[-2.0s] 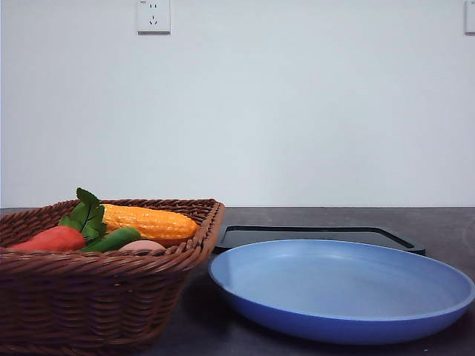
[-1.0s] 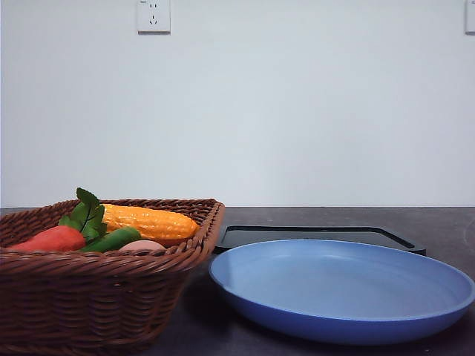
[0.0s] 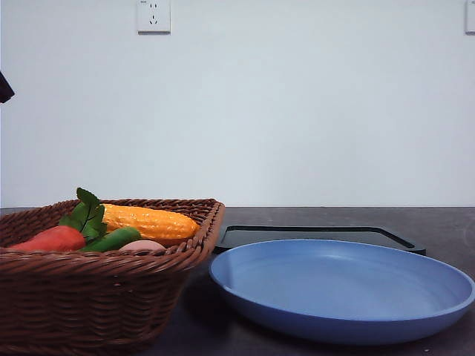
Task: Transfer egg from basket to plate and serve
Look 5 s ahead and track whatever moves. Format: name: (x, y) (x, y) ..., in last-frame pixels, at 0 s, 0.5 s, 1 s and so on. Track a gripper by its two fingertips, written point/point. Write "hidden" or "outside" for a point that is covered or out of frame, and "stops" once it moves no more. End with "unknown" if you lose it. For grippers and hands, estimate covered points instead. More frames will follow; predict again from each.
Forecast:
blue plate: (342, 291) (342, 291) (342, 291) (342, 291) (358, 287) (379, 225) (379, 218) stops
brown egg: (142, 258) (142, 258) (142, 258) (142, 258) (142, 258) (142, 258) (142, 258) (141, 258) (135, 258) (121, 259) (101, 249)
robot's left gripper: (6, 97)/(7, 95) (1, 106)/(30, 72) (4, 105)/(33, 70) (4, 105)/(33, 70) (18, 102)/(48, 60) (87, 131)/(124, 100) (123, 237)/(171, 225) (128, 276)/(177, 270) (127, 279)/(166, 275) (124, 303)/(155, 302) (125, 300)/(146, 300)
robot's right gripper: outside outside (445, 253)/(470, 266) (437, 287)/(438, 287) (448, 273)/(448, 273) (468, 213)/(468, 213) (468, 205)/(468, 205) stops

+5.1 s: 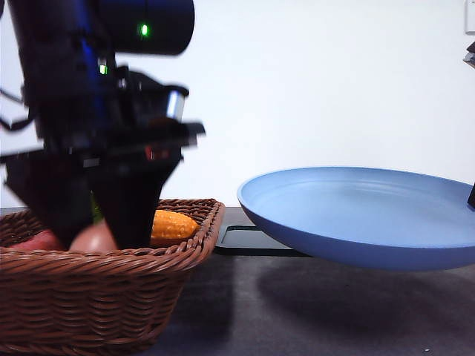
blue plate: (379, 218) (379, 220) (379, 222) (380, 228) (386, 245) (392, 263) (357, 233) (322, 211) (322, 219) (321, 228) (321, 230)
brown egg: (96, 247) (186, 227) (282, 207) (359, 195) (365, 218) (370, 242) (369, 221) (344, 203) (312, 210) (280, 217) (277, 218)
robot's left gripper: (117, 287)/(137, 288) (247, 95)/(266, 86) (388, 151)/(417, 142) (382, 218)/(410, 216) (364, 231)/(434, 231) (331, 132)/(395, 114) outside outside outside outside outside
robot's right gripper: (468, 205)/(468, 205) (468, 205)/(468, 205) (470, 208)/(470, 208) outside outside outside (436, 222)/(436, 222) (381, 207)/(381, 207) (379, 220)/(394, 228) (396, 199)/(411, 207) (402, 89)/(402, 89)

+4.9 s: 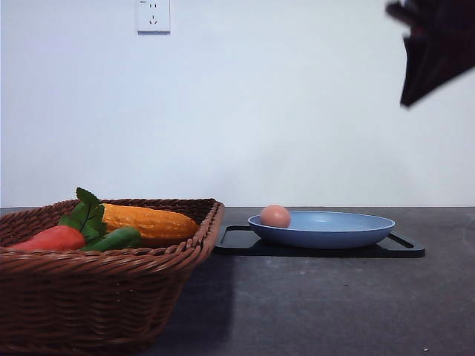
robot's left gripper: outside outside (25, 58)/(25, 58) outside outside outside outside outside stops
robot's right gripper: (401, 125)/(401, 125) (412, 52)/(412, 52) (450, 56)/(450, 56) (470, 53)/(470, 53) outside outside outside outside outside outside outside

